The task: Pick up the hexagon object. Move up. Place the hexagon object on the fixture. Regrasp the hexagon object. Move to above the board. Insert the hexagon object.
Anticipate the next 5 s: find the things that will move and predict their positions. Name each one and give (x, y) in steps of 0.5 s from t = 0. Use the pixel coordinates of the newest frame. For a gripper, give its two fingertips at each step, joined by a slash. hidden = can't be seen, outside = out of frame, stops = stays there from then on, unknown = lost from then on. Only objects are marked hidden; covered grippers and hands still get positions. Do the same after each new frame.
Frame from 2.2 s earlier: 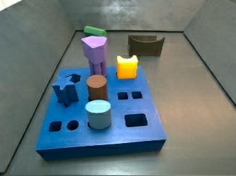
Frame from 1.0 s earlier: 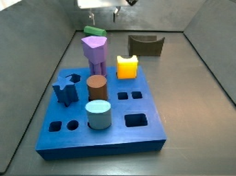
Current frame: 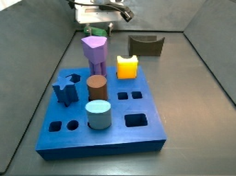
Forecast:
green hexagonal peg: (96, 32) (98, 31) (98, 31) (99, 31) (99, 22) (99, 14) (100, 6) hidden (108, 1) (118, 4) (129, 8)
gripper: (108, 35)/(92, 38) (104, 36)/(94, 37) (103, 36)/(96, 37) (104, 35)/(96, 37) (104, 29)/(96, 30) (104, 19)/(96, 20) (104, 9)/(95, 10) outside (111, 2)/(101, 2) (123, 9)/(113, 9) (135, 14)/(124, 14)

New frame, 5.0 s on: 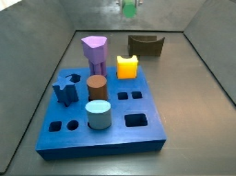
green hexagonal peg: (129, 8) (141, 2) (147, 3) (147, 5) (147, 14) (146, 33) (146, 39) stops
gripper: (135, 14)/(124, 14) (147, 6)/(135, 7) (156, 5)/(144, 6) (156, 5)/(145, 5) (154, 19)/(143, 19) (152, 38)/(143, 38) (152, 42)/(143, 42) (160, 34)/(138, 34) (164, 17)/(140, 17) (169, 2)/outside (170, 2)/outside

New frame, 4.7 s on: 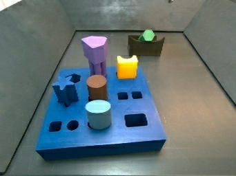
green hexagonal peg: (146, 39) (146, 39) (146, 39) (146, 39) (146, 39) (146, 39) (146, 39) (146, 39) (146, 39) (146, 39) (146, 27)
gripper: (170, 2)/outside (169, 2)/outside (168, 2)/outside outside outside outside (160, 11)/(136, 10) (157, 27)/(134, 27) (155, 38)/(134, 39) (156, 39)/(135, 40) (151, 28)/(142, 28)

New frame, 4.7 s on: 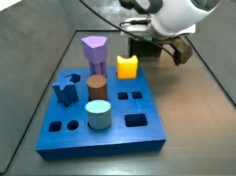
green hexagonal peg: (146, 39) (147, 19) (147, 8) hidden hidden hidden hidden hidden (100, 1) (85, 10) (64, 19)
gripper: (150, 39)/(141, 39) (152, 20)/(142, 20) outside outside outside outside outside outside outside outside (76, 9)/(57, 6)

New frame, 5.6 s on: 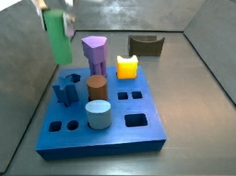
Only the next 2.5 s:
green hexagonal peg: (58, 37) (62, 49) (62, 57) (65, 60) (68, 61) (72, 62)
gripper: (69, 34)/(53, 31) (71, 47)/(57, 42) (71, 58)/(57, 54) (72, 60)/(59, 55) (75, 59)/(62, 55) (80, 63)/(67, 59)

